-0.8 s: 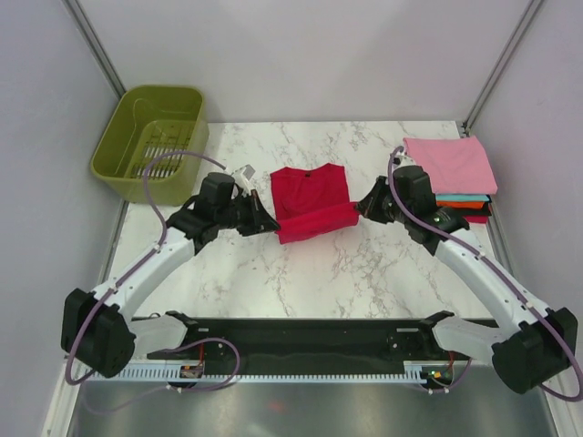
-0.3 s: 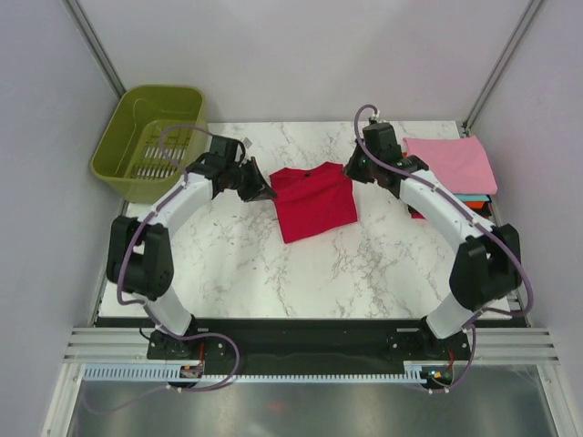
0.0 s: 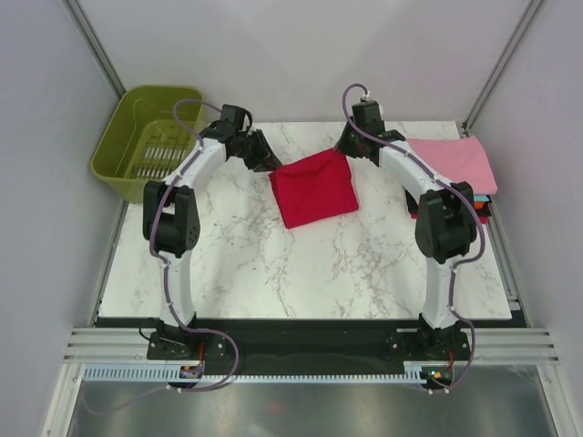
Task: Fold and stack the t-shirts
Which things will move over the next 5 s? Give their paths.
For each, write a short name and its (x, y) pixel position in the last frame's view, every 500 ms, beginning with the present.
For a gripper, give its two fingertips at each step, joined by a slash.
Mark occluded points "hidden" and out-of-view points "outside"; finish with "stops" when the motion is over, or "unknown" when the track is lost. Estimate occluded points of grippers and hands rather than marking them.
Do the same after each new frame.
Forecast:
red t-shirt: (314, 188) (314, 189) (312, 196) (312, 196) (312, 196) (312, 196) (313, 200) (327, 204) (379, 195) (438, 188) (458, 177)
robot's left gripper: (275, 169)/(281, 165) (258, 183)/(278, 171) (258, 210)/(277, 198) (267, 191)/(285, 180) (272, 183)/(287, 174) (276, 180)/(286, 174) (284, 179)/(284, 179) (292, 193)/(292, 193) (353, 190)/(353, 190) (424, 179)/(424, 179) (440, 165)/(440, 165)
robot's right gripper: (336, 147)/(340, 149) (334, 161)/(350, 167) (339, 193)/(352, 197) (341, 183)/(357, 189) (338, 172)/(350, 177) (337, 173)/(345, 176) (334, 177)/(334, 177) (348, 175)/(348, 175) (397, 165)/(397, 165) (487, 153)/(487, 153) (501, 146)/(501, 146)

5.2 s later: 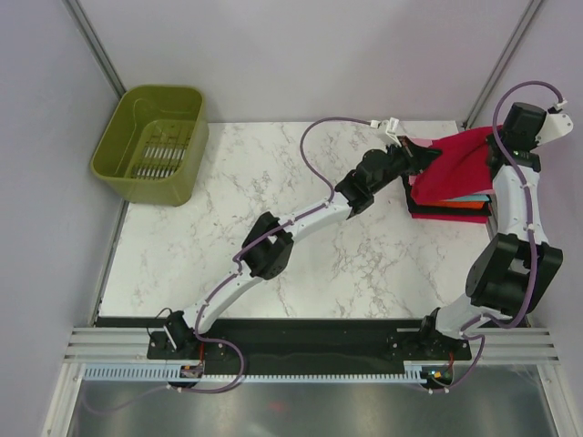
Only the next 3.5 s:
robot's left gripper: (440, 152)/(440, 152) (438, 147)/(438, 147) (444, 153)/(444, 153) (435, 158)/(435, 158) (386, 131)/(405, 126) (366, 136)/(388, 130) (320, 143)/(344, 135) (281, 216)/(308, 210)
robot's right gripper: (502, 140)/(502, 140) (502, 142)/(502, 142) (517, 141)/(517, 141) (504, 148)/(504, 148) (485, 111)/(495, 132) (468, 110)/(482, 130) (408, 130)/(426, 141) (356, 194)/(386, 197)

